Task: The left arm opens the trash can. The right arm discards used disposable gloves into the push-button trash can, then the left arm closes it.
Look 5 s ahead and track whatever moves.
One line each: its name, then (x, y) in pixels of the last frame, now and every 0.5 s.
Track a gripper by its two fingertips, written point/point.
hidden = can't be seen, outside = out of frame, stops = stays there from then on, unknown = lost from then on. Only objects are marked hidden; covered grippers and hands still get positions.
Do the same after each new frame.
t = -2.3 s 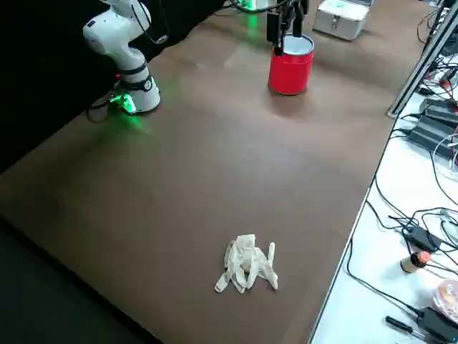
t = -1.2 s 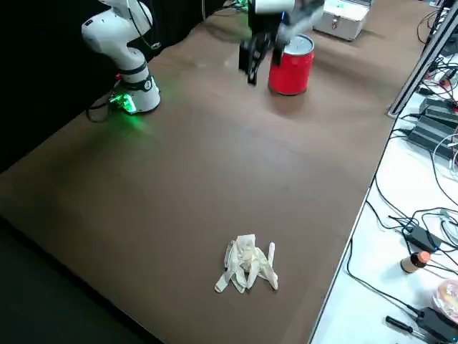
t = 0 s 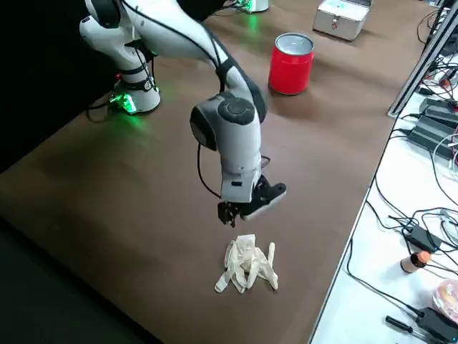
white disposable gloves: (248, 264) (248, 264) (248, 264) (248, 264) (248, 264) (248, 264) (248, 265) (248, 266) (249, 261) (250, 246) (268, 204)
left gripper: (232, 226)/(252, 208) (233, 243)/(256, 227) (233, 261)/(260, 246) (235, 263)/(260, 249) (236, 265)/(260, 253) (237, 267)/(260, 256) (240, 266)/(256, 258) (243, 265)/(252, 260) (245, 258)/(250, 255) (248, 240)/(252, 237) (267, 198)/(271, 195)
right gripper: outside outside (300, 36)/(303, 36) (299, 39)/(301, 39) (297, 43)/(300, 43) (296, 46)/(299, 46) (296, 48)/(299, 48) (295, 50)/(298, 50) (295, 50)/(298, 50) (295, 49)/(298, 49) (296, 41)/(299, 41)

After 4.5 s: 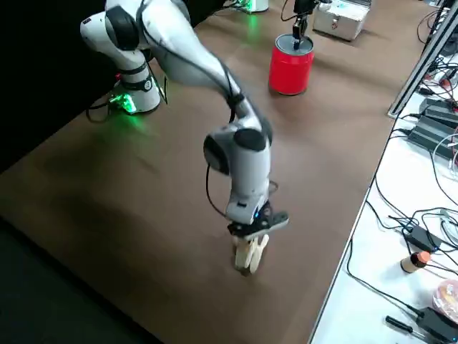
white disposable gloves: (249, 249) (266, 207) (282, 153) (297, 95) (305, 64) (306, 50) (303, 41) (298, 37) stops
left gripper: (247, 243)/(251, 240) (266, 201)/(270, 198) (284, 149)/(288, 146) (302, 93)/(306, 91) (311, 62)/(315, 60) (311, 49)/(315, 47) (308, 40)/(312, 39) (303, 37)/(306, 35) (299, 36)/(303, 35) (298, 38)/(301, 36) (297, 41)/(300, 40)

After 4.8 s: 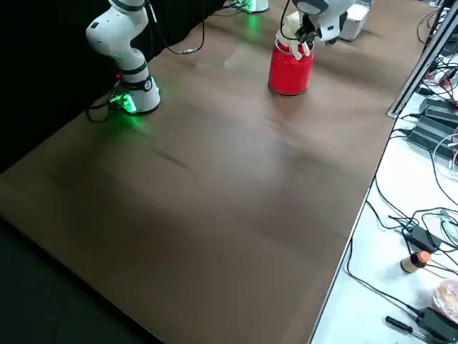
white disposable gloves: (295, 36) (294, 40) (293, 43) (293, 47) hidden hidden hidden hidden hidden hidden hidden
left gripper: (297, 39)/(301, 37) (296, 45)/(300, 43) (295, 51)/(299, 49) (295, 54)/(299, 52) (294, 58)/(303, 51) (294, 58)/(305, 49) (294, 56)/(306, 47) (293, 54)/(307, 44) (289, 59)/(305, 49) (283, 73)/(301, 60) (276, 86)/(297, 72)

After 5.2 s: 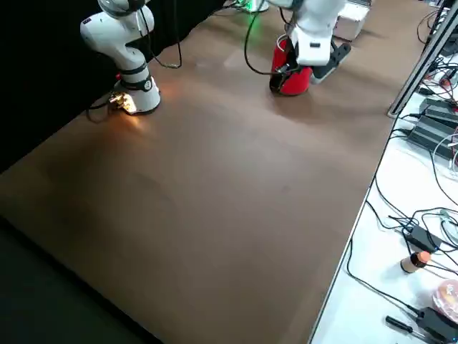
left gripper: (273, 91)/(295, 77) (267, 83)/(289, 68) (261, 75)/(283, 59) (255, 66)/(276, 49) (248, 57)/(268, 40) (249, 52)/(268, 36) (252, 49)/(271, 33) (255, 47)/(273, 30) (255, 49)/(273, 33) stops
right gripper: outside outside outside outside (306, 20)/(309, 20) (302, 25)/(305, 25) (297, 31)/(300, 31) (292, 37)/(295, 37) (289, 41)/(292, 41) (287, 46)/(290, 46) (287, 46)/(290, 46)

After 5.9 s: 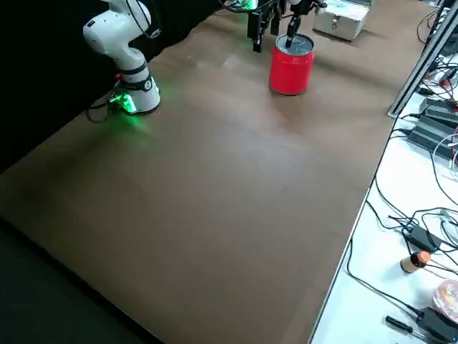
right gripper: (286, 47)/(289, 47) (287, 48)/(289, 48) (287, 48)/(290, 48) (287, 47)/(290, 47) (288, 47)/(290, 47) (289, 45)/(291, 45) (291, 39)/(294, 39) outside outside outside outside

